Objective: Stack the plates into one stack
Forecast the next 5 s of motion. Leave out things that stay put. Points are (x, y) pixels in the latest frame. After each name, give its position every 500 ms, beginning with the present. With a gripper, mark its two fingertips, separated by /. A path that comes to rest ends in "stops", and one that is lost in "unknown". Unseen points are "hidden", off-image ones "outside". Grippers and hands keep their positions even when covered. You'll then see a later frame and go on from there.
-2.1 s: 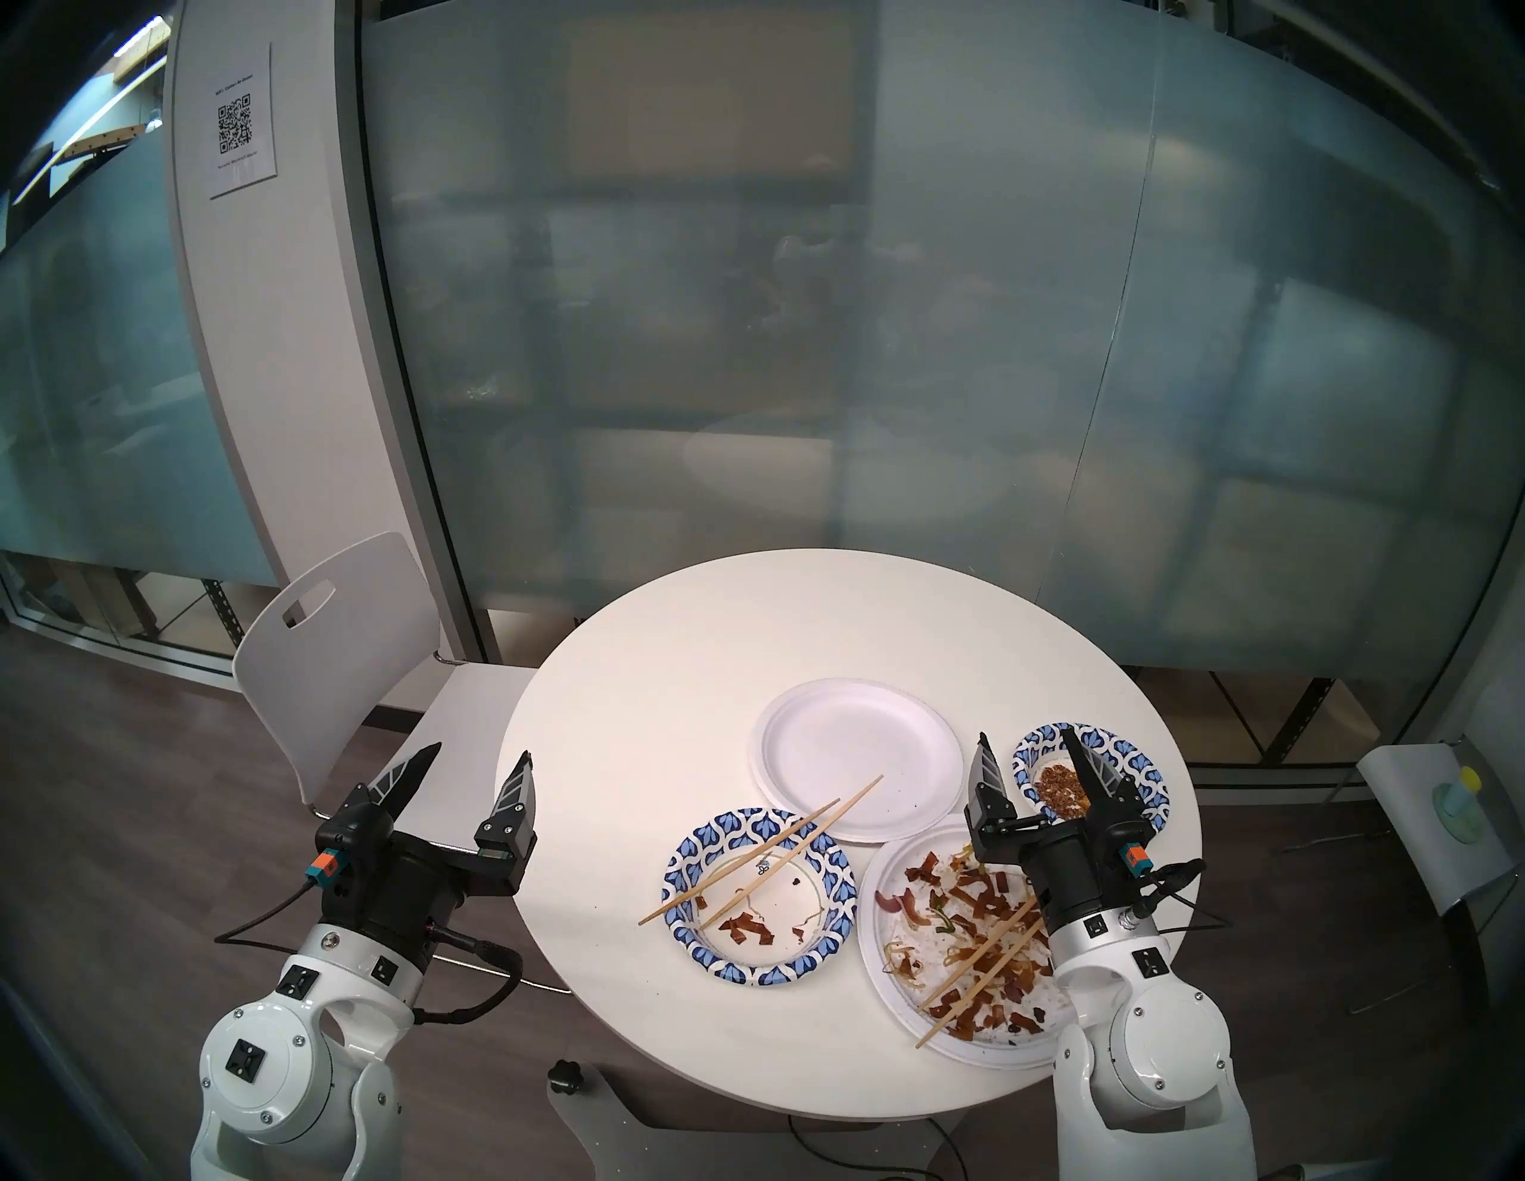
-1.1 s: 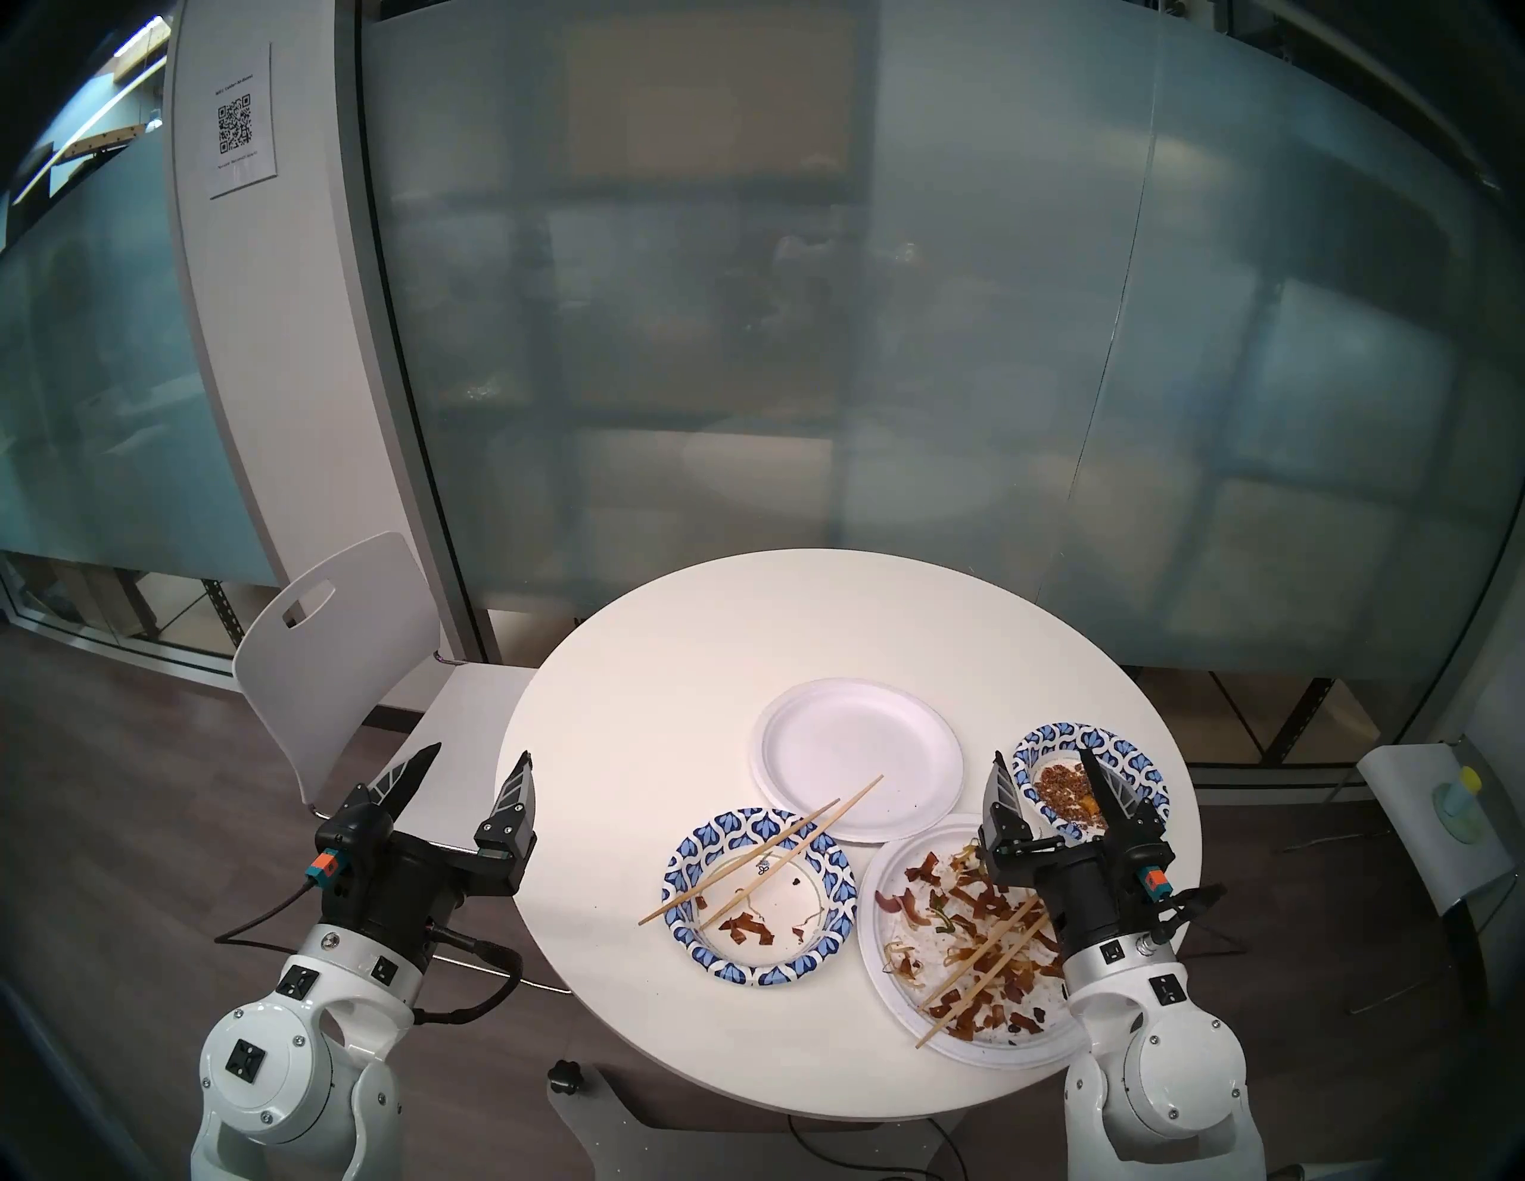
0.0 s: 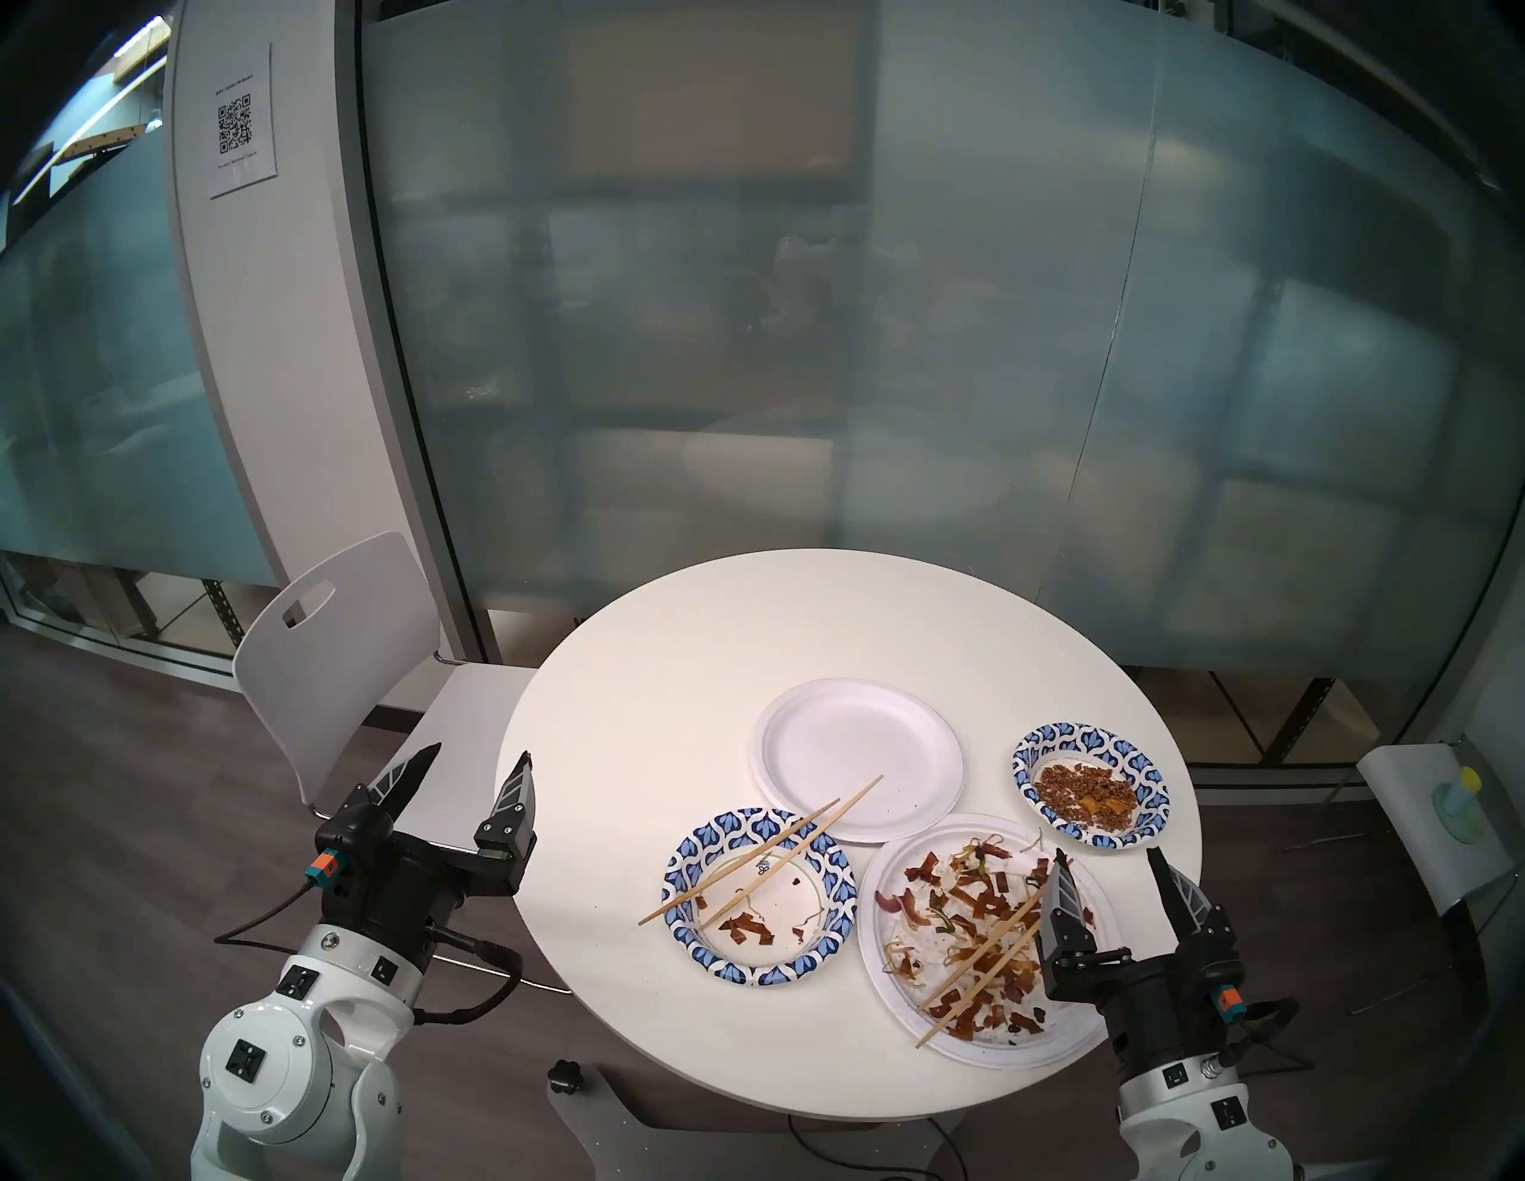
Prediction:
robot's right gripper: (1149, 859)/(1060, 857) (1162, 887)/(1077, 889) (1145, 880)/(1064, 888) (1157, 882)/(1083, 920) (1154, 862)/(1088, 906) (1158, 879)/(1102, 930) (1170, 858)/(1123, 893) (1188, 831)/(1144, 848) (1165, 815)/(1123, 832) (1151, 819)/(1108, 845) (1086, 871)/(1047, 921)

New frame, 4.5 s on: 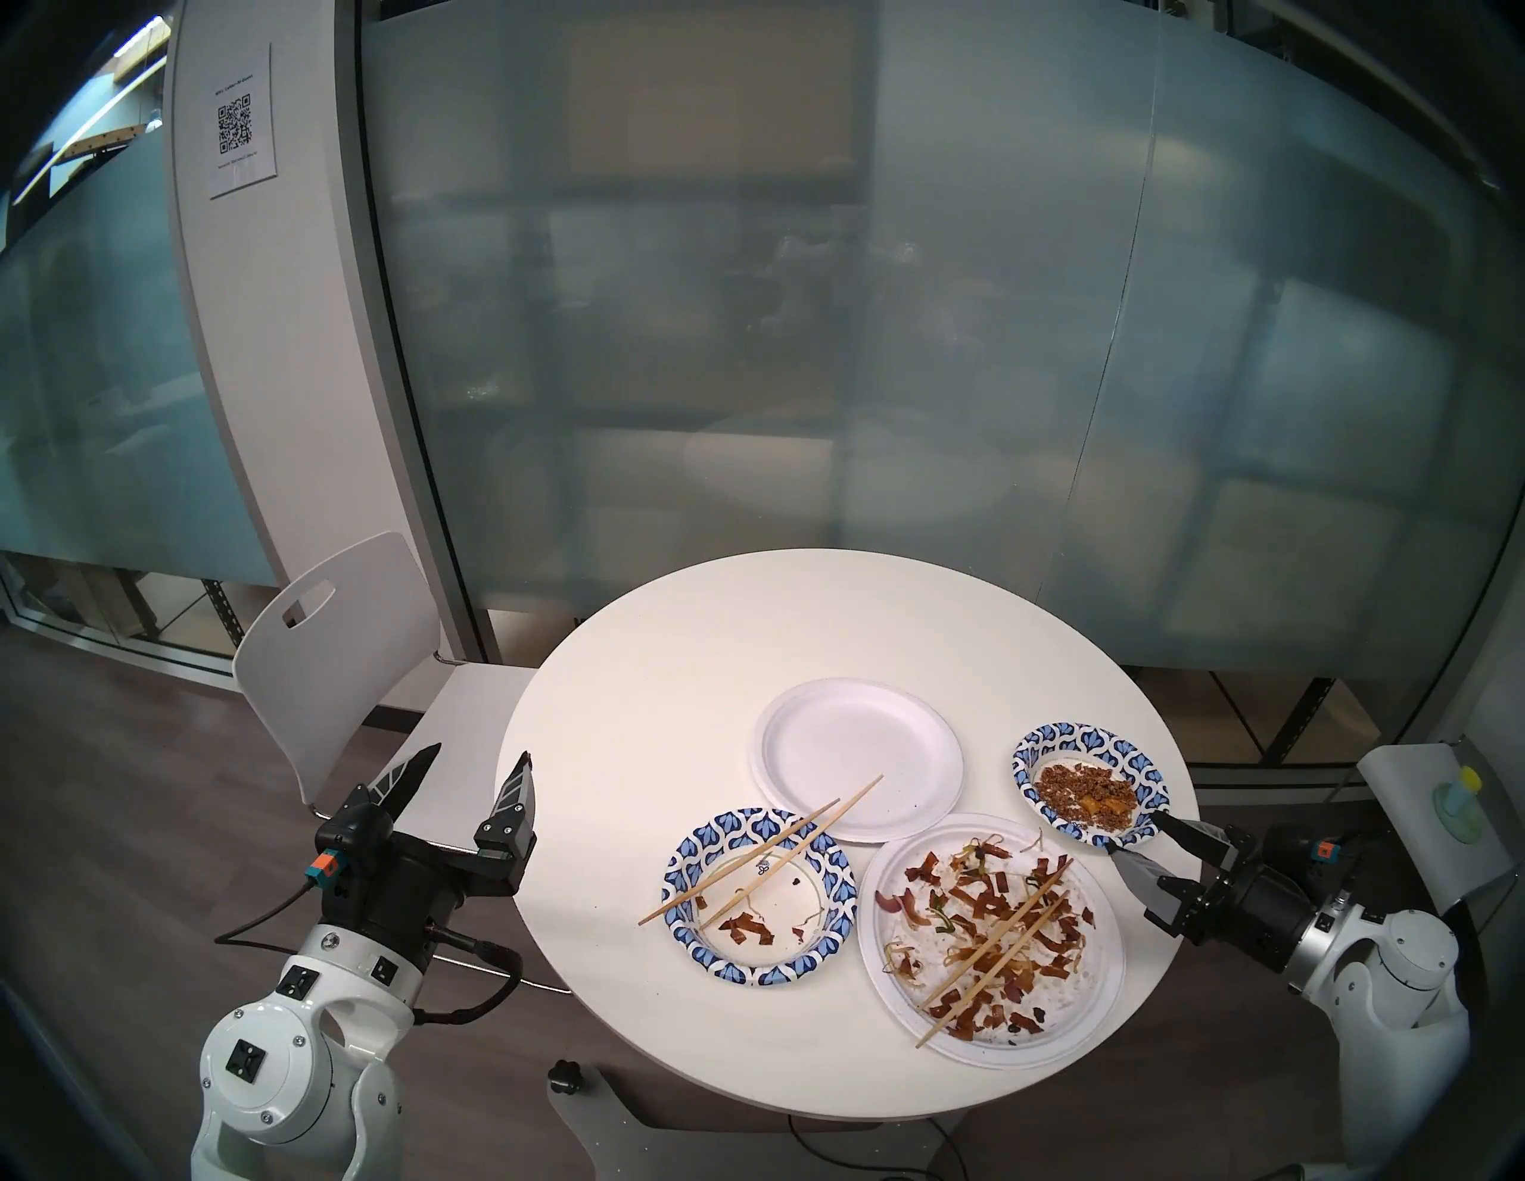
robot's right gripper: (1147, 823)/(1104, 849) (1084, 872)/(1045, 922) (1059, 890)/(1031, 953) (1045, 908)/(1024, 981) (1016, 917)/(1002, 997) (1003, 921)/(997, 1006) (996, 917)/(993, 1002) (987, 903)/(982, 985) stops

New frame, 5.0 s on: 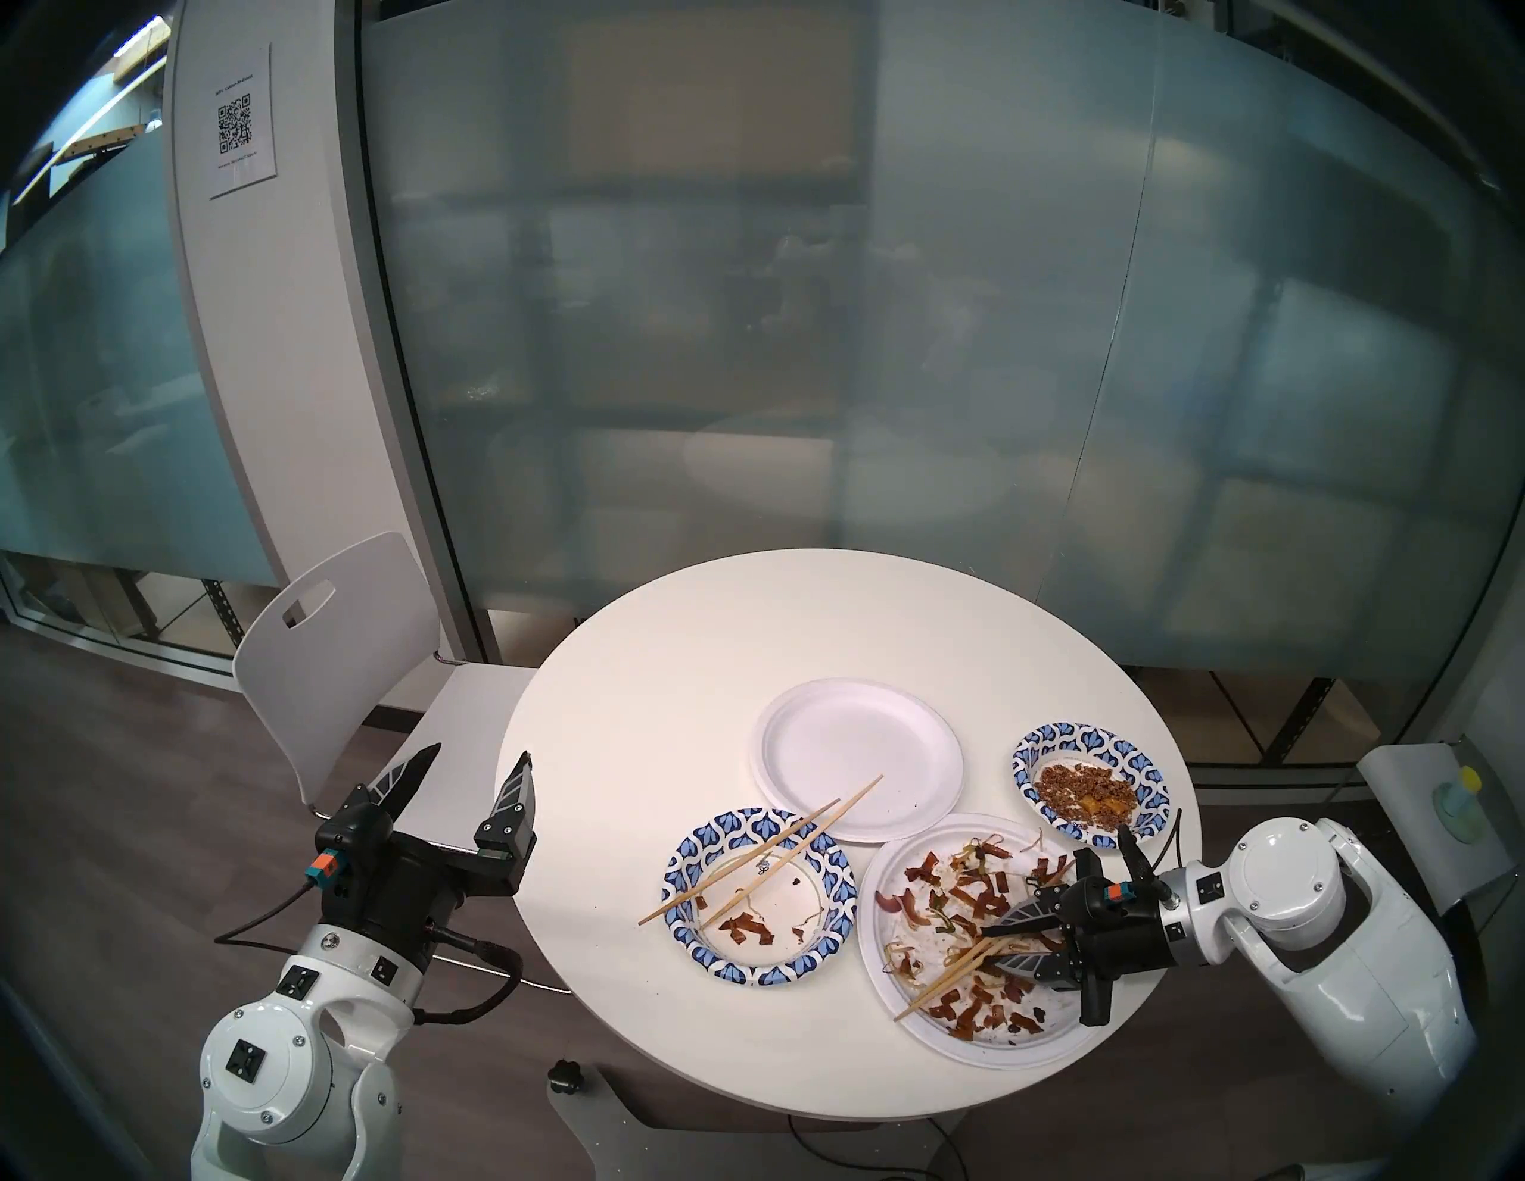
pair of wooden chopsticks: (982, 955) (977, 955) (977, 955) (977, 960) (979, 960) (978, 951) (976, 941) (966, 924) (945, 894) (926, 882) (890, 871)
robot's right gripper: (988, 908)/(986, 978) (981, 933)/(980, 967) (985, 918)/(984, 976) (983, 930)/(982, 977) (982, 930)/(982, 967) (986, 934)/(986, 951) (988, 938)/(988, 953) (981, 925)/(981, 928) (951, 895)/(951, 899) (928, 874)/(928, 877) (903, 868)/(903, 871)

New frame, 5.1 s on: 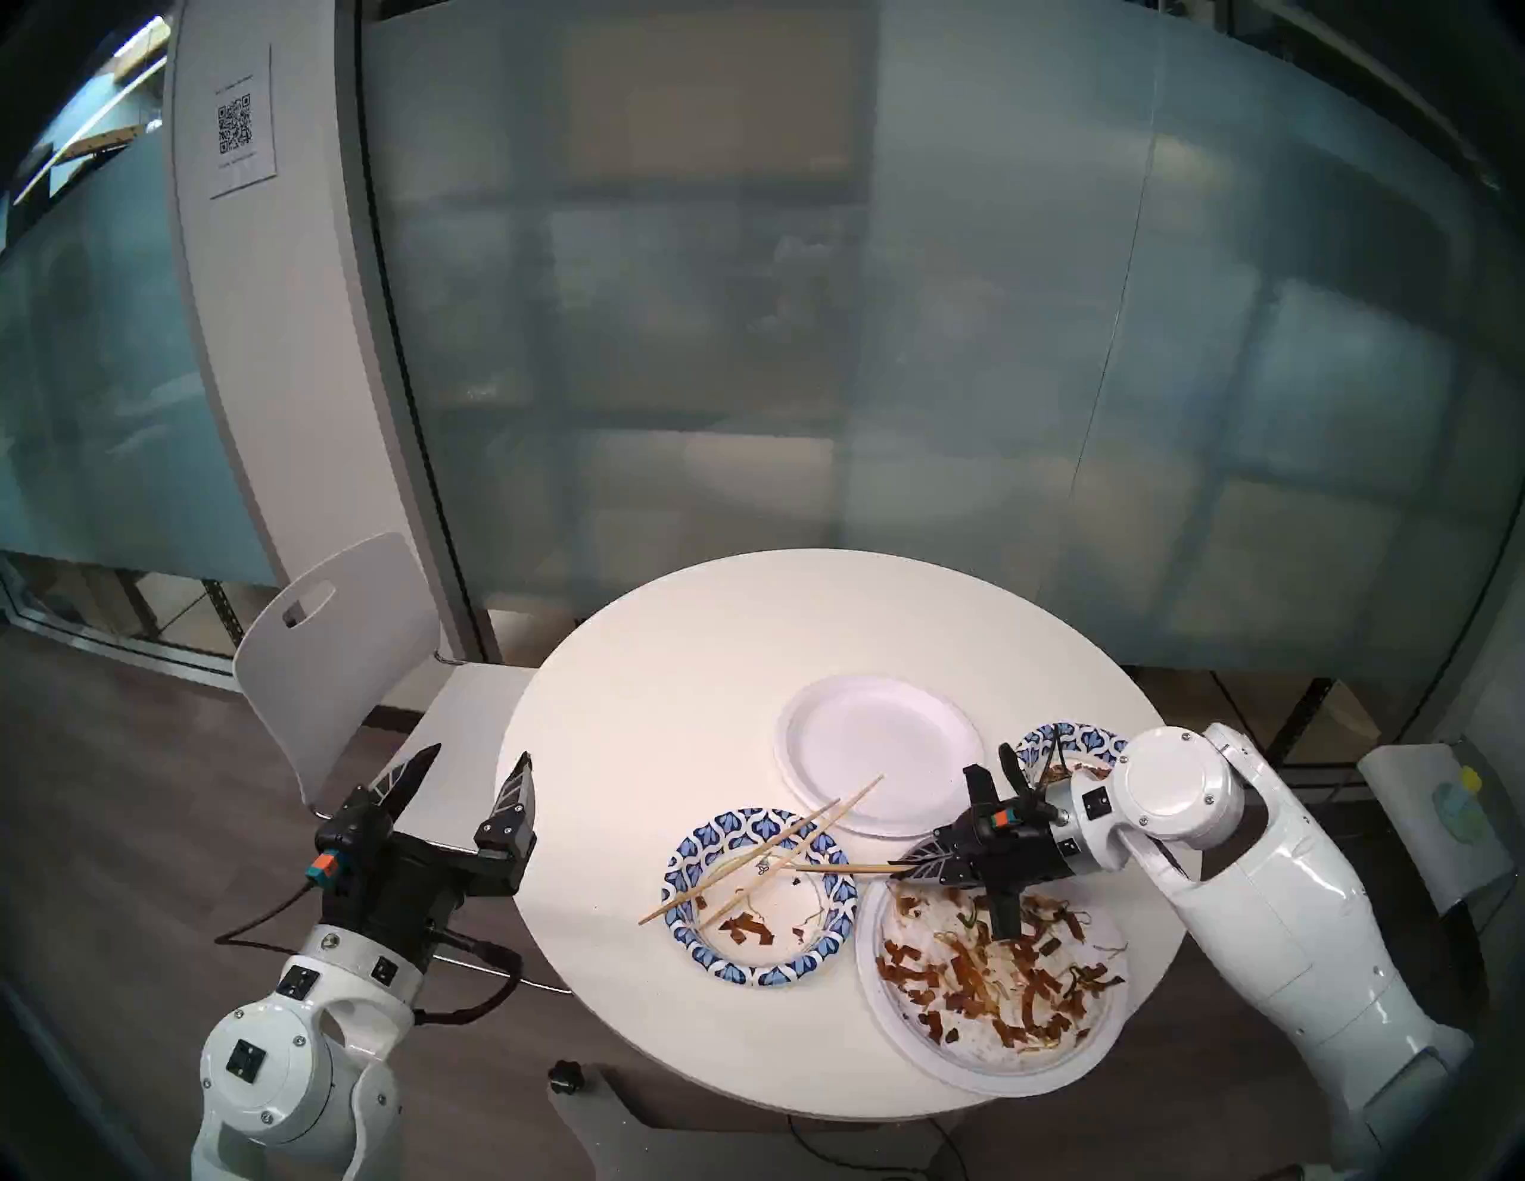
pair of wooden chopsticks: (882, 869) (853, 857) (829, 861) (805, 864) (801, 867) (784, 876) (778, 880) (770, 877) (757, 878) (738, 889) (719, 900)
robot's right gripper: (897, 866)/(897, 869) (863, 853)/(864, 856) (833, 850)/(834, 853) (830, 850)/(831, 853) (822, 851)/(823, 854) (812, 859)/(814, 862) (805, 864)/(807, 867) (791, 861)/(796, 870) (784, 855)/(794, 873) (779, 860)/(780, 863) (741, 879)/(743, 882)

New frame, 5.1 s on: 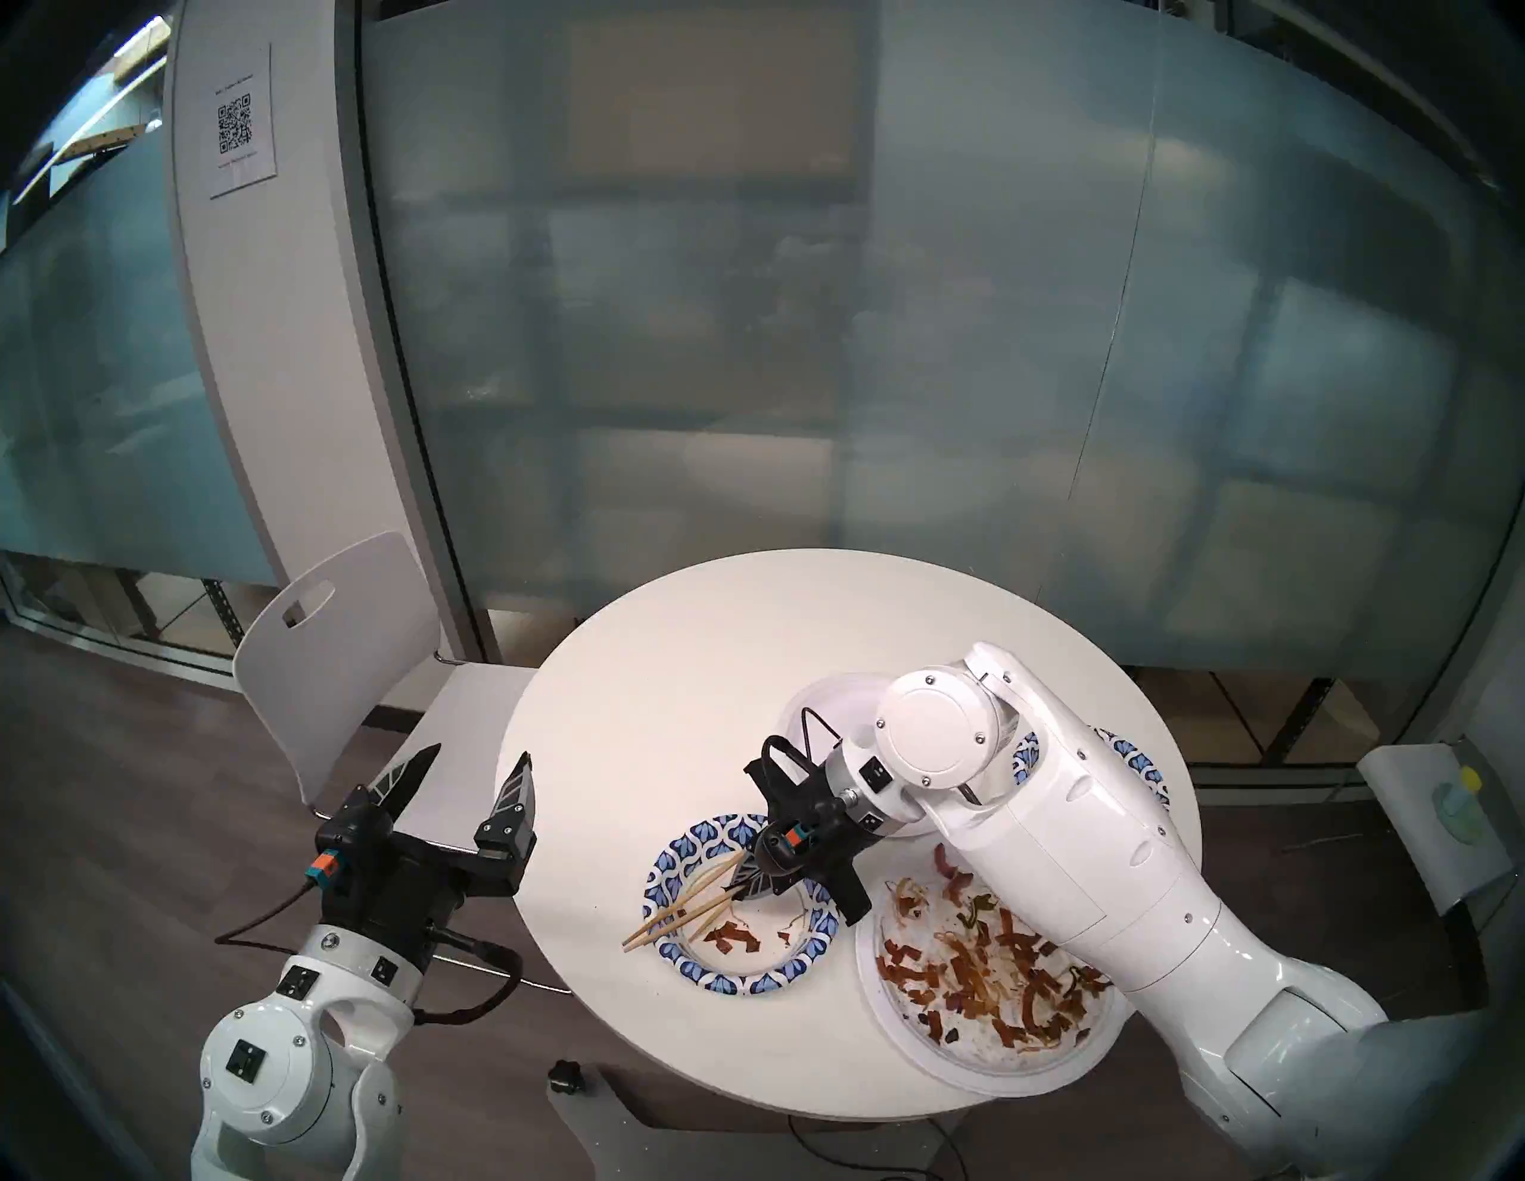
robot's right gripper: (737, 885)/(738, 887) (730, 893)/(738, 905) (728, 885)/(746, 914) (747, 855)/(761, 889) (793, 787)/(797, 836) (872, 761)/(863, 819) (929, 773)/(911, 833) (1003, 790)/(980, 844) (1007, 790)/(989, 839) (997, 786)/(987, 833) (988, 771)/(983, 817)

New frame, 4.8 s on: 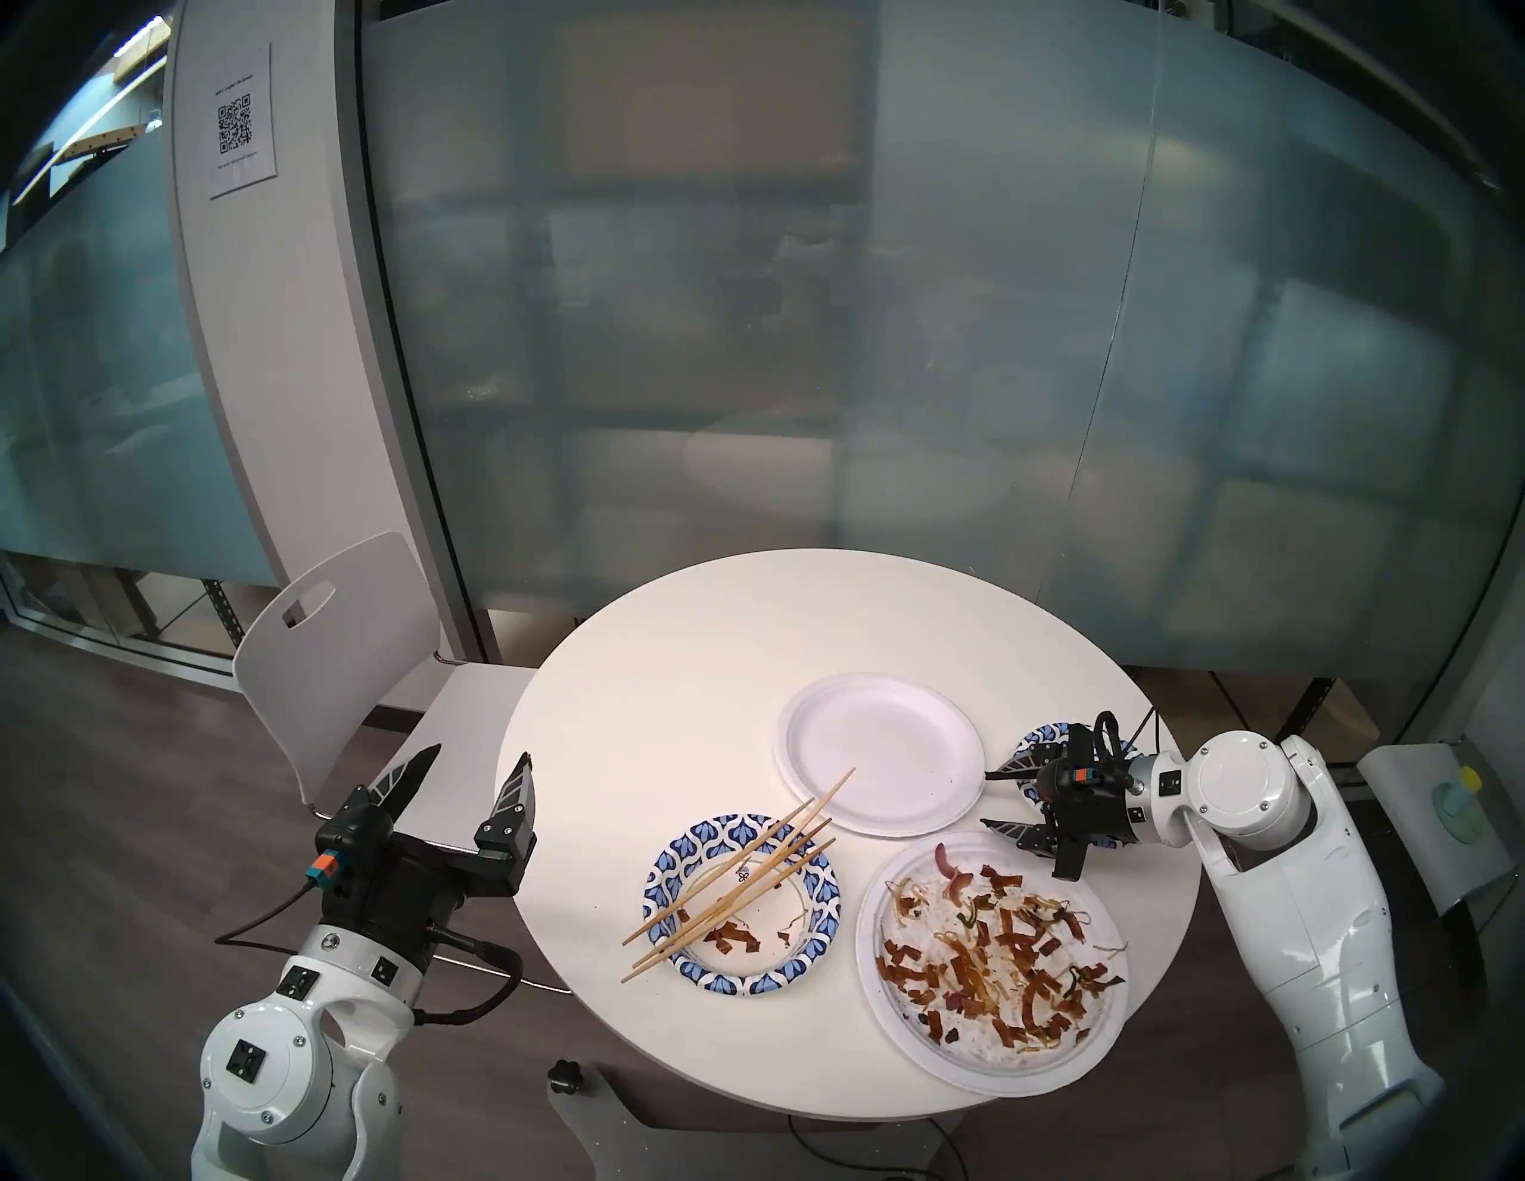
empty white plate: (879, 755) (879, 755) (879, 755) (879, 755) (874, 750) (877, 736) (886, 724) (913, 737) (940, 749) (967, 762) (963, 731)
robot's right gripper: (990, 773)/(983, 819) (982, 763)/(979, 808) (968, 767)/(970, 815) (962, 771)/(967, 819) (945, 771)/(950, 810) (942, 771)/(945, 798) (950, 764)/(951, 767) (981, 766)/(981, 769) (1008, 781)/(1009, 784) (1041, 782)/(1041, 785) (1021, 753)/(1021, 756)

